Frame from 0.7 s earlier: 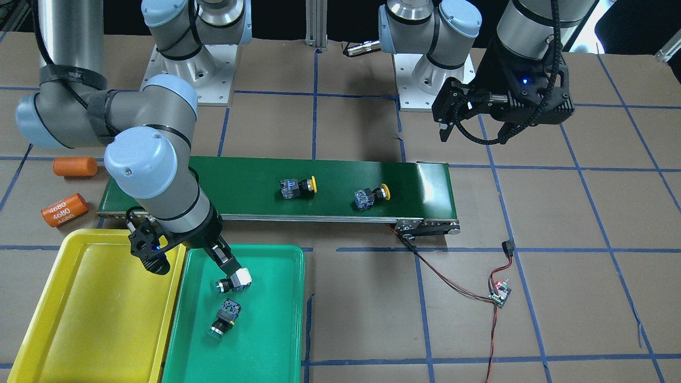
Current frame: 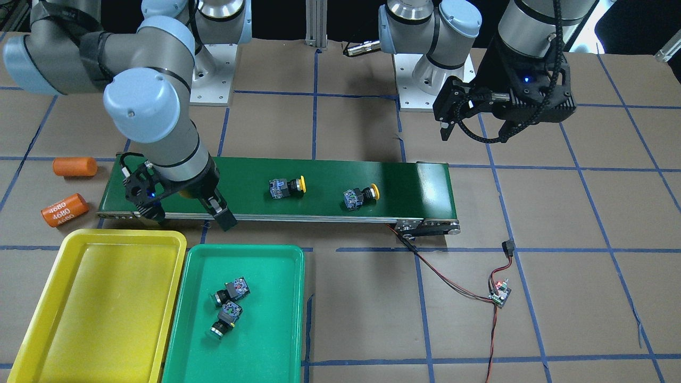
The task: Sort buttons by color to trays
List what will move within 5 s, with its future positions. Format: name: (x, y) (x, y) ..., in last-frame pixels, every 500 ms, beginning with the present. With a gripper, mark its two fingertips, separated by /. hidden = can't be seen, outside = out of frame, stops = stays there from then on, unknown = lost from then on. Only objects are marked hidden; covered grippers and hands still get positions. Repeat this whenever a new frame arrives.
yellow-capped push button: (287, 187) (280, 187) (272, 188) (252, 197) (231, 206) (204, 221) (161, 251) (123, 278) stops
yellow-capped push button: (361, 197) (353, 196) (345, 196) (338, 196) (331, 196) (323, 196) (315, 196) (308, 196) (301, 195) (294, 195) (291, 193)
robot's right gripper: (229, 226)/(207, 193) (253, 198)/(236, 168) (264, 194)/(249, 164) (262, 190)/(250, 166) (249, 196)/(242, 186) (190, 236)/(182, 226) (143, 269)/(127, 251) (175, 246)/(151, 217) (238, 215)/(217, 186) (269, 204)/(253, 174) (273, 202)/(258, 173)

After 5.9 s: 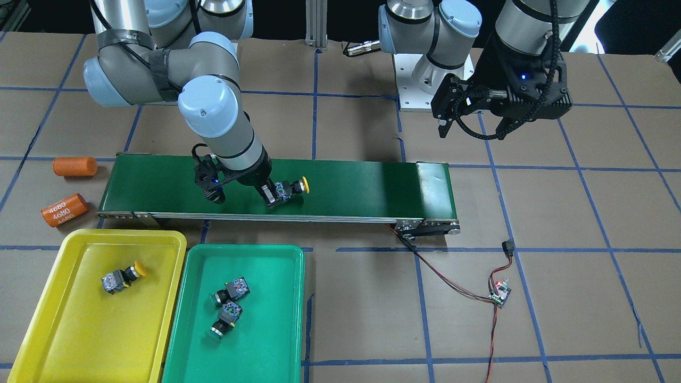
yellow-capped push button: (291, 189) (202, 222) (162, 242) (149, 254) stops
robot's right gripper: (276, 202)/(270, 191) (198, 238)/(191, 227) (137, 255)/(126, 239) (142, 200)/(115, 176) (179, 140)/(134, 128) (194, 117)/(144, 112) (188, 127)/(138, 121) (184, 123)/(134, 117) (186, 115)/(135, 109) (188, 113)/(137, 107) (189, 111)/(139, 105)

